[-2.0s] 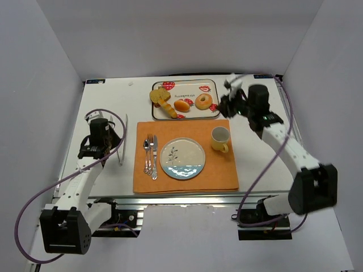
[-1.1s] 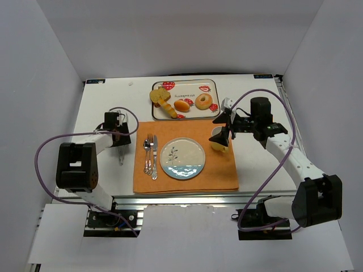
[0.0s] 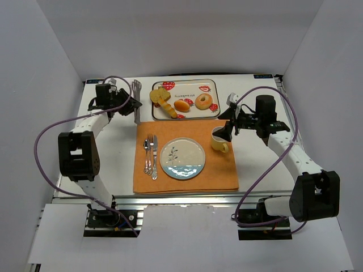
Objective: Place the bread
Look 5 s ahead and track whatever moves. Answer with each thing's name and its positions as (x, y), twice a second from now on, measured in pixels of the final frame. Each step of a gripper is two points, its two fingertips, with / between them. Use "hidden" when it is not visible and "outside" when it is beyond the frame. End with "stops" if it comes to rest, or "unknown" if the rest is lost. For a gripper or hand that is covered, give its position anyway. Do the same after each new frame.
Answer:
metal tongs: (137, 101) (139, 101) (142, 104) (144, 106) (136, 96) (149, 140) (158, 159) (159, 155) (152, 136) (150, 120) (153, 117)
bread slice: (160, 95) (160, 95) (160, 95) (159, 93) (150, 75) (171, 116) (181, 143) (186, 152) stops
robot's left gripper: (137, 107)/(141, 104) (138, 107)/(142, 103) (141, 110)/(145, 106) (145, 111)/(146, 109) (137, 98)/(139, 97) (154, 147)/(155, 146) (159, 165)/(161, 164) (157, 168)/(164, 164) (155, 147)/(162, 142) (150, 127)/(154, 119) (153, 127)/(157, 119)

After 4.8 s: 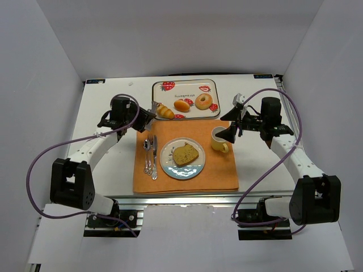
metal tongs: (152, 116) (155, 120) (157, 121) (159, 120) (158, 118) (163, 136) (169, 152) (171, 163) (169, 165) (162, 162) (144, 146)
striped croissant: (164, 110) (164, 110) (164, 110) (164, 110) (165, 106) (177, 118) (187, 137) (191, 150) (189, 152) stops
robot's left gripper: (151, 123)/(155, 116) (154, 128)/(159, 121) (158, 127)/(161, 121) (161, 124)/(162, 121) (160, 122)/(162, 119) (163, 139)/(164, 136) (174, 161)/(176, 159) (171, 169)/(174, 167) (168, 173)/(173, 168) (164, 172)/(169, 167) (160, 164)/(162, 162)

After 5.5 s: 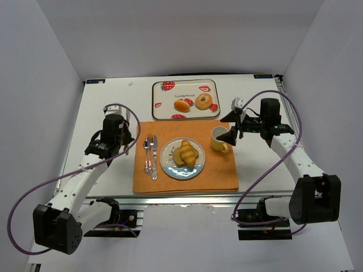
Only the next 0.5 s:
metal tongs: (125, 130) (119, 138)
robot's left gripper: (128, 134)/(130, 134) (115, 145)/(124, 145)

